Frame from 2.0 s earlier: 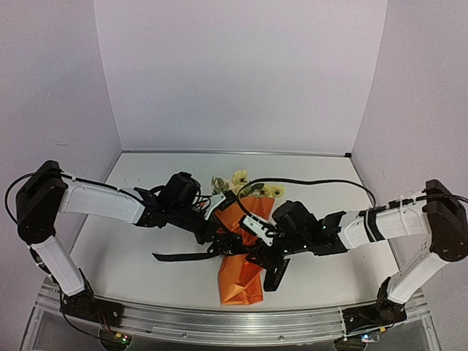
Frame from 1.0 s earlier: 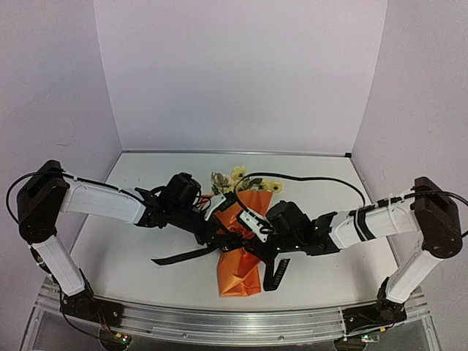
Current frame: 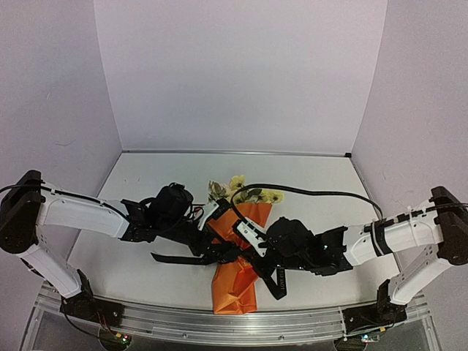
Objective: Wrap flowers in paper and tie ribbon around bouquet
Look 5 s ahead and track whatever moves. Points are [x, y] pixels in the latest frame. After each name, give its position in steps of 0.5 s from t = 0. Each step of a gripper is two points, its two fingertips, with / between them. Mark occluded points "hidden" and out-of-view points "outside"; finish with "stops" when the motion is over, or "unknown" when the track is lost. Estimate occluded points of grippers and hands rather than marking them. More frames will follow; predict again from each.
left gripper: [232, 248]/[224, 257] [231, 248]/[224, 257] [230, 247]/[223, 255] [225, 246]/[214, 258] [223, 246]/[208, 260] [225, 247]/[213, 258] [228, 249]/[220, 256] [227, 243]/[223, 247] [226, 245]/[222, 249] [225, 245]/[220, 250] [226, 240]/[223, 245]
right gripper: [238, 251]/[242, 256] [230, 251]/[232, 258] [226, 249]/[228, 255] [226, 246]/[228, 252] [225, 245]/[227, 251] [225, 246]/[227, 253] [227, 250]/[229, 256] stops

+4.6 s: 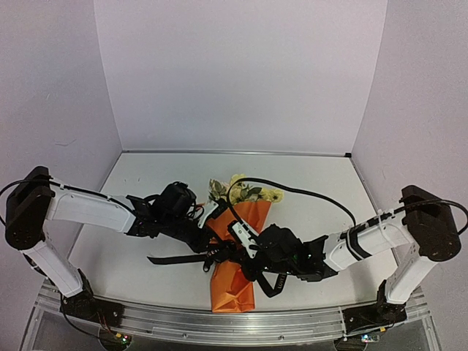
flower bouquet in orange paper: [236, 239] [236, 239] [236, 238] [233, 231] [235, 229] [236, 227] [236, 227] [234, 232] [232, 237] stops
right gripper: [227, 252]/[230, 259] [225, 250]/[227, 257] [222, 246]/[224, 252] [222, 241]/[224, 246] [226, 240]/[228, 246] [230, 240]/[232, 246] [232, 241]/[233, 247] [227, 245]/[228, 251] [223, 250]/[223, 256] [221, 249]/[221, 255] [218, 246]/[220, 252]

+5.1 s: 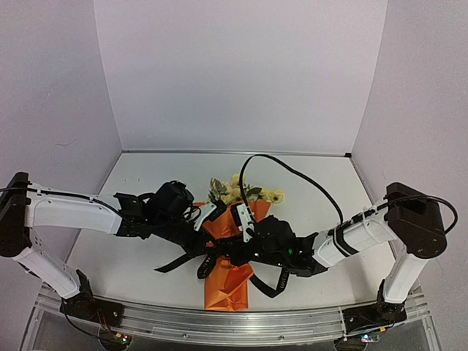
left gripper: [220, 247]/[217, 252] [223, 249]/[219, 252] [225, 251]/[222, 255] [226, 251]/[222, 256] [226, 252]/[223, 256] [227, 252]/[223, 257] [227, 253]/[223, 257] [228, 253]/[225, 257] [224, 247]/[221, 252] [213, 233]/[211, 237] [212, 244]/[209, 248]
right gripper: [218, 245]/[219, 252] [219, 245]/[220, 252] [222, 247]/[224, 253] [224, 247]/[227, 253] [225, 246]/[229, 253] [224, 247]/[229, 253] [223, 248]/[227, 254] [221, 247]/[226, 252] [218, 246]/[222, 252] [210, 248]/[213, 254] [210, 247]/[213, 254]

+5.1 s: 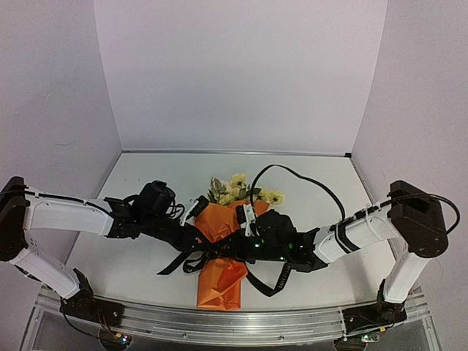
flower bouquet in orange paper: [228, 236] [228, 236] [228, 236] [228, 236] [228, 236] [228, 236] [228, 236] [228, 236] [232, 235] [241, 235] [250, 235]
black printed ribbon: [219, 257] [219, 257] [219, 257] [219, 256] [219, 256] [219, 254] [219, 253] [219, 253] [223, 253] [233, 251] [242, 250]
left gripper: [213, 246]/[209, 251] [215, 246]/[211, 250] [215, 246]/[212, 250] [215, 245]/[212, 249] [215, 243]/[212, 247] [215, 242]/[213, 247] [216, 241]/[213, 246] [216, 241]/[213, 245] [216, 237]/[213, 241] [223, 232]/[221, 235] [239, 230]/[237, 233]
right gripper: [211, 247]/[213, 254] [212, 247]/[214, 254] [213, 247]/[215, 254] [215, 247]/[216, 253] [217, 246]/[218, 253] [218, 244]/[219, 252] [218, 243]/[219, 251] [219, 243]/[221, 251] [232, 245]/[234, 253] [250, 246]/[253, 254] [263, 249]/[266, 253]

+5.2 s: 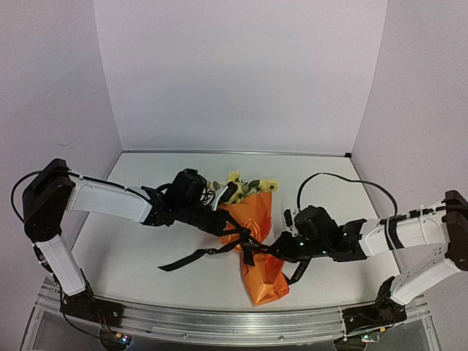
left gripper: [245, 230]/[243, 233] [253, 232]/[251, 235] [261, 229]/[259, 231] [265, 228]/[263, 230] [267, 225]/[266, 228] stops
right gripper: [268, 249]/[270, 253] [273, 245]/[275, 250] [279, 252]/[281, 256] [285, 264]/[292, 274] [284, 262]/[291, 276] [280, 257]/[285, 268] [271, 257]/[273, 261] [264, 261]/[267, 264] stops

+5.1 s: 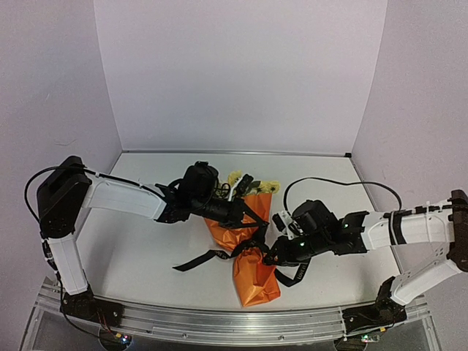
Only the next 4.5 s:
flower bouquet in orange paper: [246, 235] [248, 234] [242, 233] [241, 230] [239, 227] [241, 227] [244, 228] stops
black printed ribbon: [247, 249] [249, 249] [241, 249] [236, 246] [231, 244] [232, 245] [235, 247] stops
left gripper: [266, 222]/[265, 225] [246, 231]/[244, 234] [209, 235]/[208, 239] [197, 233]/[195, 237] [184, 231]/[182, 234] [188, 232]/[186, 235] [196, 233]/[195, 237] [204, 235]/[203, 239] [213, 242]/[209, 249] [238, 239]/[233, 246]
right gripper: [263, 260]/[266, 264] [278, 247]/[279, 256] [264, 249]/[267, 254] [258, 244]/[261, 251] [251, 239]/[256, 247] stops

